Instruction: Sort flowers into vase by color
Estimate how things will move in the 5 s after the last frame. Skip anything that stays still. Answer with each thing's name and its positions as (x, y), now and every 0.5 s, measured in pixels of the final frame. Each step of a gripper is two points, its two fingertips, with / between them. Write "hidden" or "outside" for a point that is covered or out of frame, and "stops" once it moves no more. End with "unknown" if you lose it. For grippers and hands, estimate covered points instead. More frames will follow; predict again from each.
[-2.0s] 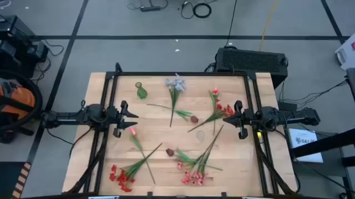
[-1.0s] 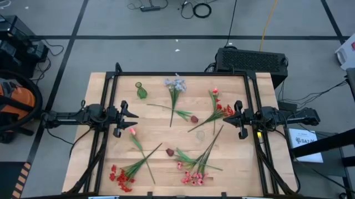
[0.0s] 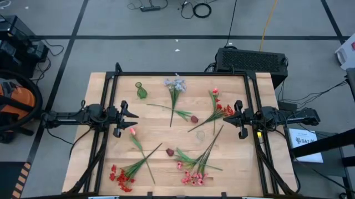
red flower bunch: (216, 115) (216, 115) (216, 115) (216, 115) (216, 115) (215, 116) (217, 108) (221, 89) (223, 82) (221, 94) (217, 105)
robot's right gripper: (223, 119)/(223, 119) (217, 106)/(217, 106) (211, 98)/(211, 98) (216, 111)/(218, 111) (209, 116)/(214, 119) (210, 115)/(214, 119) (209, 119)/(211, 120) (214, 100)/(214, 100) (216, 85)/(216, 85) (210, 96)/(210, 96) (209, 113)/(209, 113)

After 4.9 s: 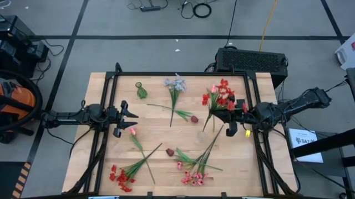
red flower bunch: (220, 103) (206, 116) (199, 122) (202, 123) (206, 127) (210, 129) (206, 124) (204, 123) stops
robot's left gripper: (139, 118)/(137, 124) (139, 118)/(137, 124) (139, 118)/(137, 124) (139, 118)/(137, 124) (139, 118)/(137, 124) (139, 118)/(137, 124) (139, 118)/(137, 124) (139, 118)/(137, 124) (139, 118)/(137, 122) (137, 111)/(135, 114) (137, 113)/(135, 116)
robot's right gripper: (210, 111)/(210, 111) (199, 124)/(199, 124) (196, 130)/(196, 130) (196, 132)/(196, 130) (201, 135)/(202, 129) (217, 138)/(216, 132) (229, 134)/(229, 132) (235, 132)/(235, 132) (235, 132)/(235, 132) (234, 133)/(234, 133) (234, 127)/(234, 127)

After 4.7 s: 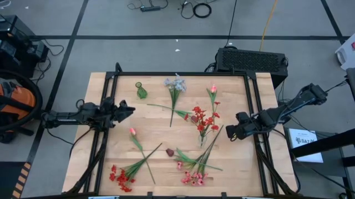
pink tulip: (141, 151) (141, 151) (141, 151) (141, 151) (141, 151) (141, 151) (140, 151) (140, 132) (133, 95) (132, 68) (133, 60)
robot's left gripper: (136, 109)/(133, 113) (141, 111)/(140, 114) (149, 107)/(148, 109) (160, 121)/(162, 123) (134, 139)/(139, 138) (133, 143)/(138, 142) (137, 144)/(140, 143) (140, 125)/(140, 125) (132, 84)/(132, 84) (135, 58)/(135, 58) (138, 61)/(138, 61)
robot's right gripper: (234, 133)/(234, 133) (234, 122)/(234, 122) (233, 117)/(233, 117) (232, 116)/(232, 116) (232, 116)/(232, 116) (233, 118)/(233, 118) (234, 118)/(234, 118) (232, 117)/(232, 117) (230, 116)/(230, 116) (230, 113)/(230, 113) (230, 111)/(230, 111)

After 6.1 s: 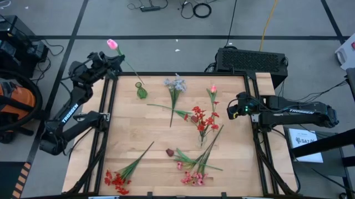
pink tulip: (123, 59) (126, 64) (128, 68) (133, 71) (135, 71) (138, 69) stops
robot's left gripper: (124, 56)/(124, 56) (121, 56)/(121, 56) (126, 64)/(126, 64) (134, 70)/(135, 71) (135, 70)/(137, 73) (128, 65)/(131, 68) (121, 73)/(124, 75) (125, 82)/(127, 83) (147, 91)/(150, 93) (157, 103)/(159, 106) (166, 107)/(166, 110)

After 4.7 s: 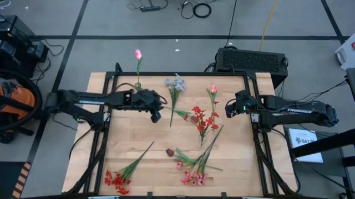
dark purple tulip: (177, 112) (177, 112) (177, 112) (176, 112) (175, 111) (177, 100) (178, 87) (192, 101) (204, 120) (210, 129) (213, 132)
robot's left gripper: (162, 104)/(164, 108) (168, 107)/(168, 111) (168, 107)/(167, 111) (169, 106)/(169, 109) (166, 112)/(166, 112) (167, 93)/(167, 93) (175, 86)/(175, 86) (193, 113)/(193, 113) (204, 130)/(204, 130) (207, 130)/(207, 130) (207, 132)/(207, 133)

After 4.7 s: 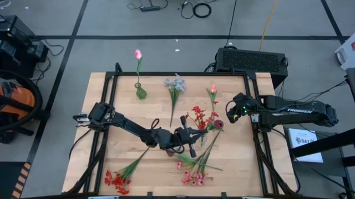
dark purple tulip: (212, 130) (214, 133) (217, 137) (219, 140) stops
light blue flower bunch: (175, 95) (175, 95) (175, 95) (175, 95) (175, 95) (175, 95) (175, 95) (175, 95) (175, 95) (173, 81) (172, 68)
robot's left gripper: (207, 131)/(207, 131) (207, 132)/(208, 134) (204, 133)/(206, 138) (189, 128)/(190, 133) (168, 115)/(171, 118) (164, 94)/(168, 95) (166, 85)/(171, 87) (171, 93)/(177, 96) (170, 101)/(176, 104) (173, 101)/(178, 103) (178, 101)/(178, 101)

